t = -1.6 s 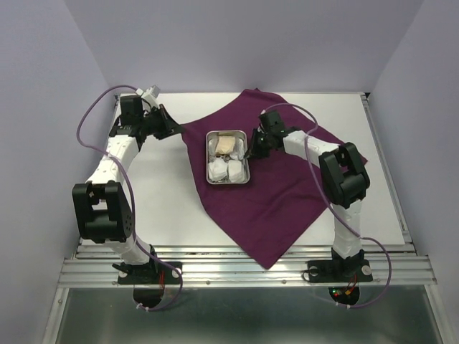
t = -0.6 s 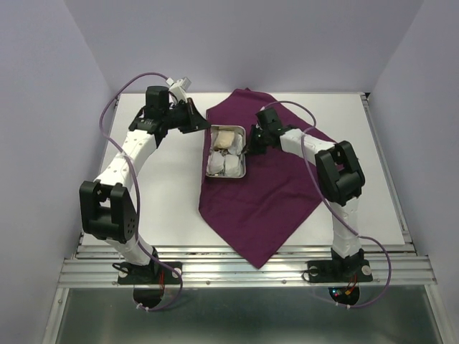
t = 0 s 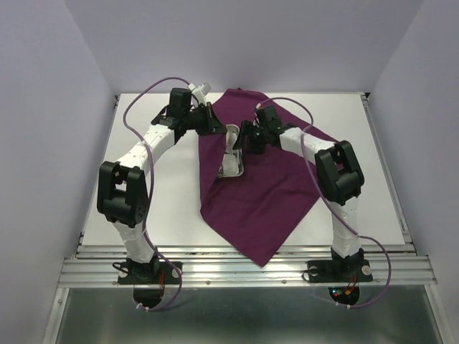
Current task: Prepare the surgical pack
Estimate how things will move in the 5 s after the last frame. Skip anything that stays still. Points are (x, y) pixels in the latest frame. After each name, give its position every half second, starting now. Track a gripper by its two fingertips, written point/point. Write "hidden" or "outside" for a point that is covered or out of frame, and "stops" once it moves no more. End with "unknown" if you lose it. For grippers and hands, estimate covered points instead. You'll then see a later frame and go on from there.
left gripper: (225, 133)/(227, 130) (236, 140)/(239, 138) (242, 144)/(245, 143) (224, 135)/(228, 132) (204, 133)/(210, 130) (196, 147)/(203, 143) (189, 161)/(197, 157) (191, 162)/(199, 159) (192, 162)/(200, 159) stops
right gripper: (233, 148)/(246, 153) (254, 155)/(267, 160) (268, 160)/(281, 165) (257, 155)/(271, 161) (247, 147)/(260, 154) (236, 135)/(249, 141) (225, 123)/(237, 128) (223, 127)/(236, 130) (223, 128)/(236, 131) (228, 127)/(241, 130) (250, 112)/(262, 119)

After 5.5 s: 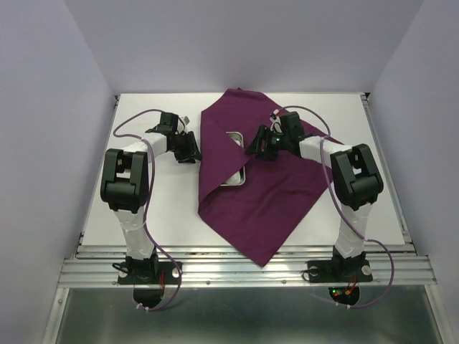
left gripper: (195, 163)/(202, 159) (194, 163)/(202, 160) (192, 145)/(200, 142) (214, 149)/(221, 146) (235, 153)/(242, 151) (243, 156)/(251, 154) (232, 156)/(240, 156) (205, 196)/(213, 194) (207, 206)/(213, 203) (204, 208)/(211, 203) (202, 208)/(209, 202)

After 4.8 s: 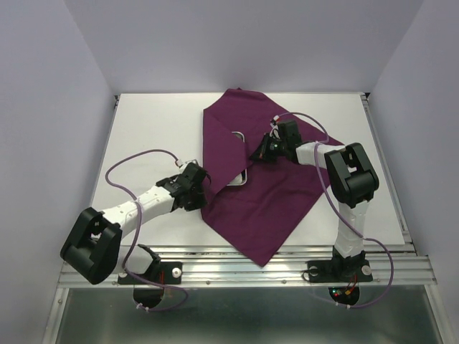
purple surgical drape: (263, 170) (263, 170) (263, 170) (263, 170) (263, 170) (263, 170) (263, 164) (263, 157) (264, 149) stops
left gripper: (200, 209)/(207, 204) (206, 206)/(212, 201) (229, 220)/(235, 216) (251, 269)/(264, 264) (253, 268)/(261, 265) (255, 267)/(258, 266) (251, 227)/(254, 226) (250, 184)/(252, 184) (253, 143)/(255, 142) (250, 128)/(252, 127) (250, 126)/(252, 125)
right gripper: (250, 157)/(252, 159) (250, 157)/(252, 159) (250, 157)/(252, 159) (250, 158)/(253, 161) (250, 158)/(253, 161) (250, 158)/(253, 161) (251, 158)/(254, 161) (252, 158)/(255, 161) (253, 158)/(256, 161) (257, 156)/(261, 159) (266, 148)/(273, 154)

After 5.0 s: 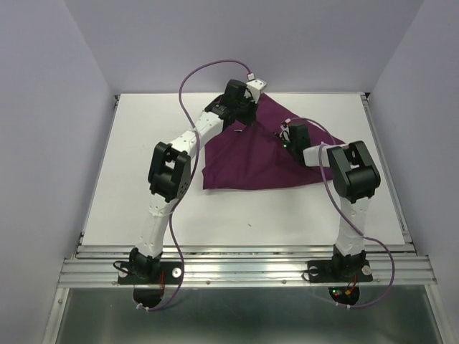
left gripper: (250, 126)/(252, 125) (251, 133)/(257, 130) (251, 130)/(257, 128) (217, 127)/(223, 123) (184, 123)/(189, 119) (192, 129)/(196, 125) (207, 136)/(211, 133) (207, 136)/(211, 133) (207, 136)/(210, 133) (205, 133)/(208, 131) (207, 129)/(211, 127)
right gripper: (266, 148)/(273, 154) (280, 139)/(290, 149) (304, 142)/(317, 151) (280, 137)/(293, 143) (256, 132)/(268, 136) (242, 128)/(254, 130) (229, 122)/(242, 124) (224, 127)/(234, 131) (229, 128)/(235, 131) (233, 129)/(240, 133) (234, 129)/(240, 133)

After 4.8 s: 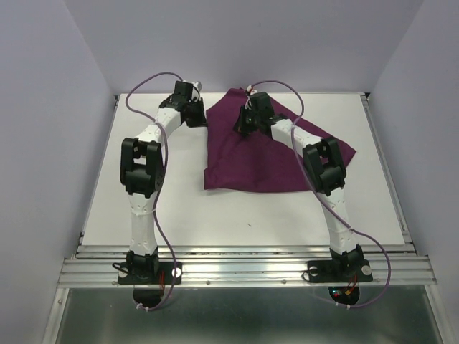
left gripper: (204, 127)/(208, 125) (212, 132)/(216, 129) (218, 136)/(222, 133) (219, 137)/(223, 134) (219, 138)/(223, 135) (219, 138)/(223, 135) (218, 135)/(221, 132) (199, 145)/(209, 143) (204, 164)/(210, 161) (208, 171)/(211, 168) (205, 166)/(211, 163)
right gripper: (233, 129)/(240, 133) (235, 130)/(241, 133) (238, 131)/(245, 134) (248, 131)/(259, 135) (253, 132)/(265, 137) (247, 133)/(260, 138) (258, 129)/(271, 135) (262, 147)/(275, 151) (264, 147)/(277, 152) (261, 149)/(274, 154) (256, 152)/(267, 157)

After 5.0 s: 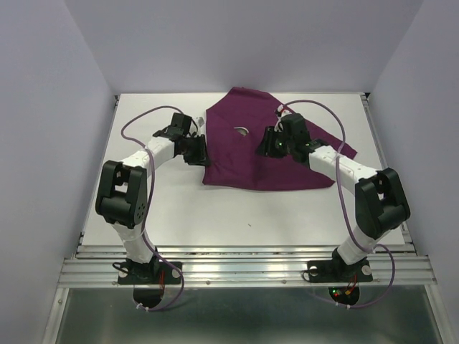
purple surgical drape: (267, 146) (268, 147) (269, 147) (266, 148) (262, 149) (256, 156) (255, 158) stops
metal tray with gauze packs: (231, 153) (233, 154) (234, 154) (234, 159) (233, 165) (226, 172) stops
left gripper: (205, 166)/(211, 163) (208, 154)/(213, 151) (211, 141)/(216, 139) (210, 150)/(215, 147) (206, 165)/(211, 163) (190, 148)/(196, 146) (194, 118)/(203, 116) (200, 115)/(210, 114) (202, 119)/(209, 118) (204, 122)/(207, 120) (207, 119)/(210, 117)
right gripper: (256, 152)/(268, 157) (257, 150)/(266, 154) (258, 149)/(264, 152) (257, 153)/(262, 156) (255, 159)/(260, 161) (246, 163)/(251, 165) (250, 143)/(258, 145) (256, 129)/(263, 131) (263, 140)/(270, 142) (273, 160)/(280, 162) (277, 173)/(284, 175)

